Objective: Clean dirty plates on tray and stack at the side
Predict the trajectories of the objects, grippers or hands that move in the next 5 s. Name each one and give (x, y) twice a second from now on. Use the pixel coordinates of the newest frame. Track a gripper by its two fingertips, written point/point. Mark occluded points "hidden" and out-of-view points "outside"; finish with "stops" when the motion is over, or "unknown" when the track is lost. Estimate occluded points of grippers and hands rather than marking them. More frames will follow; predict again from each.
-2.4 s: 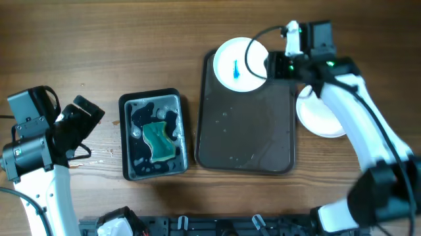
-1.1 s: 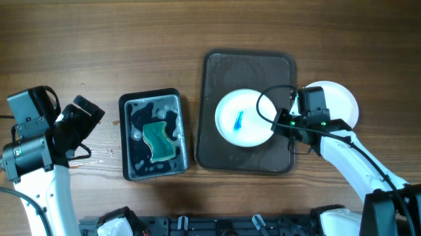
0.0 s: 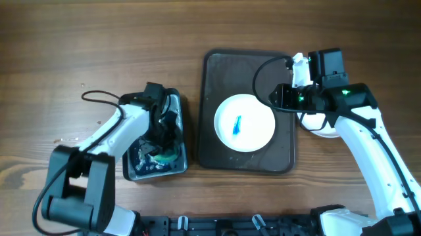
green and yellow sponge: (162, 146) (159, 146) (156, 147) (155, 147) (155, 148) (155, 149) (170, 128) (185, 106) (217, 104) (225, 117) (223, 119)
robot's left gripper: (165, 151)/(170, 149) (145, 145)/(157, 139) (148, 137)/(148, 137) (138, 140)/(152, 133) (153, 145)/(156, 143) (145, 143)/(160, 137) (154, 146)/(154, 146) (157, 97)/(158, 97) (220, 99)/(221, 99) (231, 118)/(231, 118) (233, 107)/(233, 107)
robot's right gripper: (270, 98)/(281, 98) (270, 98)/(281, 98) (271, 98)/(280, 98) (271, 102)/(281, 103) (272, 105)/(282, 106) (272, 105)/(282, 105) (274, 109)/(285, 111) (266, 113)/(276, 113) (266, 116)/(267, 116) stops

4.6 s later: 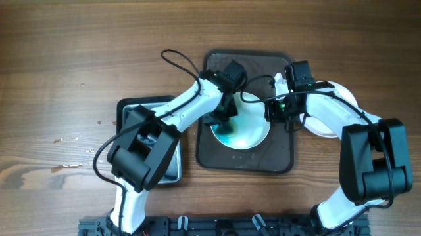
white plate with blue stain: (240, 121) (239, 119) (238, 117) (238, 116) (239, 116) (237, 117) (238, 115) (237, 120) (237, 121) (237, 121) (231, 120)
green and yellow sponge: (224, 119) (223, 119) (221, 119) (231, 119) (247, 119) (237, 122) (233, 109) (242, 116) (206, 116) (158, 121) (158, 143)
robot's left gripper: (219, 120)/(220, 120) (246, 109)/(246, 109) (234, 125)/(234, 125) (225, 106)/(225, 106) (254, 113)/(255, 113) (226, 122)/(227, 122) (243, 104)/(243, 104) (247, 125)/(247, 124) (221, 106)/(221, 106) (151, 118)/(151, 118) (147, 128)/(167, 118)

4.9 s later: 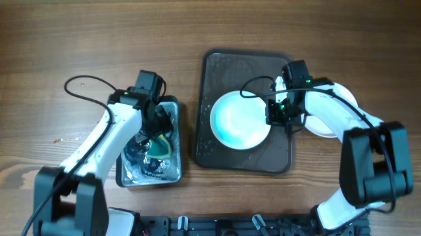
white plate with blue stain: (240, 120) (192, 120) (153, 119) (151, 111) (154, 105) (153, 105) (156, 105) (170, 105) (217, 106) (272, 107) (328, 108)
robot's left gripper: (150, 136)/(166, 127) (77, 125)/(101, 94) (66, 136)/(87, 102) stops
robot's right gripper: (268, 122)/(269, 122) (229, 98)/(229, 98) (179, 103)/(179, 103) (170, 98)/(170, 98) (165, 95)/(166, 95) (165, 95)/(165, 95) (165, 95)/(165, 95) (190, 90)/(190, 90) (334, 61)/(334, 61) (348, 115)/(357, 125) (242, 110)/(255, 107)

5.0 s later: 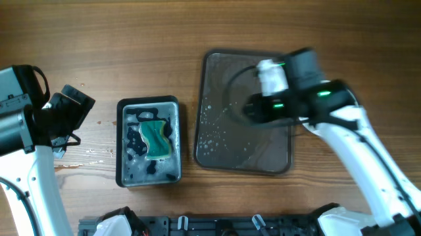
green and yellow sponge: (156, 140) (156, 140) (156, 140) (159, 126) (163, 113) (165, 105) stops
black tub of soapy water: (149, 141) (149, 141) (149, 141) (152, 127) (156, 114) (159, 106) stops
robot's right gripper: (242, 110)/(255, 107) (185, 127)/(195, 124) (179, 135)/(186, 134) (180, 130)/(180, 130) (184, 109)/(185, 109) (181, 98)/(195, 100) (207, 97)/(242, 76) (280, 126)/(324, 101) (290, 117)/(329, 108) (289, 123)/(325, 116) (287, 125)/(323, 118)

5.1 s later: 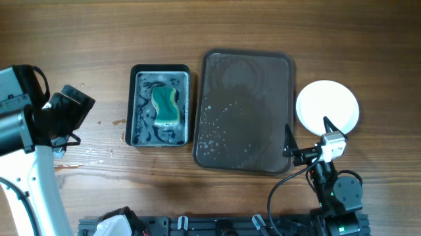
robot's left gripper: (66, 136)/(87, 102) (67, 88)/(102, 69) (98, 119)/(132, 118) (119, 125)/(149, 124) stops

